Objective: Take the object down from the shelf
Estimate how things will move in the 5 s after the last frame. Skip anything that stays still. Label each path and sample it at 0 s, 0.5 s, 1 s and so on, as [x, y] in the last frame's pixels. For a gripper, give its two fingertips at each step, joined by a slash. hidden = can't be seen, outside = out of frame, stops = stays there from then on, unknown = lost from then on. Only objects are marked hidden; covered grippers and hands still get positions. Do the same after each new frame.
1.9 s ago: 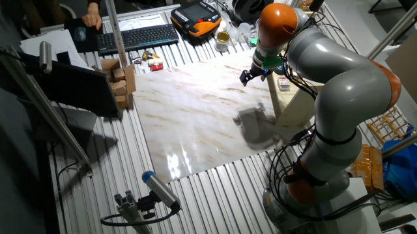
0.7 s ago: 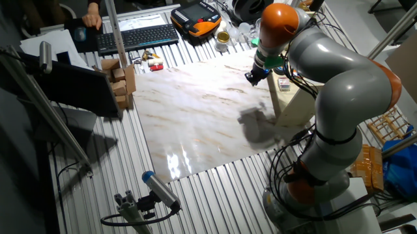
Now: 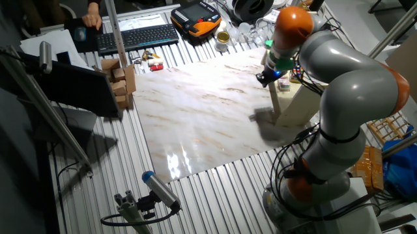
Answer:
gripper: [263, 86]/[263, 86] [270, 83]/[270, 83] [277, 80]/[277, 80] [279, 80]/[279, 80] [280, 80]/[280, 80] [280, 80]/[280, 80] [280, 81]/[280, 81] [280, 81]/[280, 81] [281, 80]/[281, 80] [283, 79]/[283, 79] [284, 78]/[284, 78]

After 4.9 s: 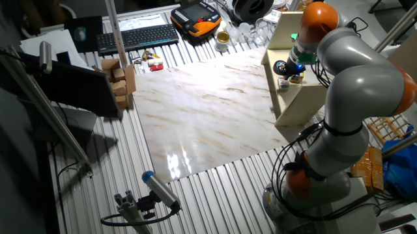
gripper: [283, 79]/[283, 79] [284, 78]/[285, 78] [280, 79]/[289, 78] [279, 79]/[293, 78] [280, 80]/[292, 79] [279, 82]/[292, 81] [279, 83]/[292, 82] stops

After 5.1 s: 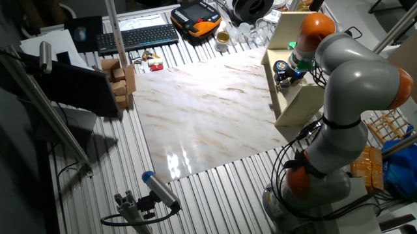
small white and red card box: [284, 84] [284, 84] [285, 84] [285, 84] [285, 82] [282, 80] [276, 81] [268, 82] [263, 83] stops
gripper: [276, 84]/[288, 83] [275, 84]/[288, 83] [276, 84]/[287, 83] [277, 85]/[285, 84] [277, 84]/[286, 83] [275, 82]/[284, 82] [268, 82]/[277, 82] [260, 84]/[269, 84] [257, 85]/[266, 84] stops

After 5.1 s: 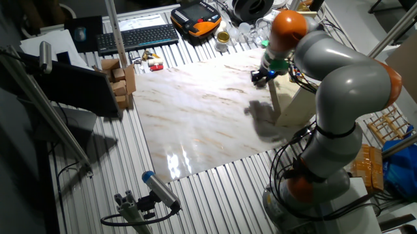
small white and red card box: [261, 83] [251, 86] [241, 91] [237, 94] [235, 95] [235, 95] [233, 97] [231, 99] [228, 102] stops
gripper: [254, 84]/[263, 83] [244, 86]/[253, 85] [234, 91]/[243, 90] [229, 95]/[239, 93] [229, 95]/[238, 94] [229, 95]/[238, 94] [228, 96]/[237, 94] [224, 99]/[233, 97] [221, 103]/[230, 102] stops

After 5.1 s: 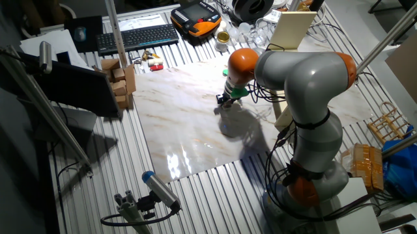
gripper: [221, 104]/[230, 103] [220, 103]/[232, 101] [227, 98]/[235, 96] [239, 91]/[242, 90] [250, 87]/[250, 87] [258, 86]/[258, 86] [259, 86]/[259, 86] [259, 86]/[259, 86] [262, 84]/[262, 84] [270, 79]/[270, 79] [281, 74]/[281, 74]

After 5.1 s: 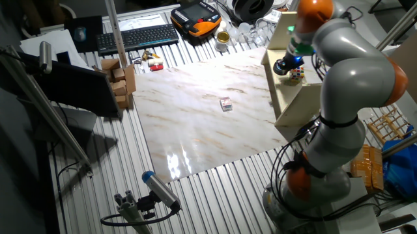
gripper: [283, 73]/[283, 73] [293, 71]/[293, 71] [293, 71]/[297, 71] [290, 70]/[301, 70] [288, 68]/[305, 68] [287, 69]/[304, 69] [287, 70]/[303, 70] [285, 70]/[302, 70] [286, 71]/[302, 71] [287, 72]/[301, 72] [288, 73]/[298, 72]

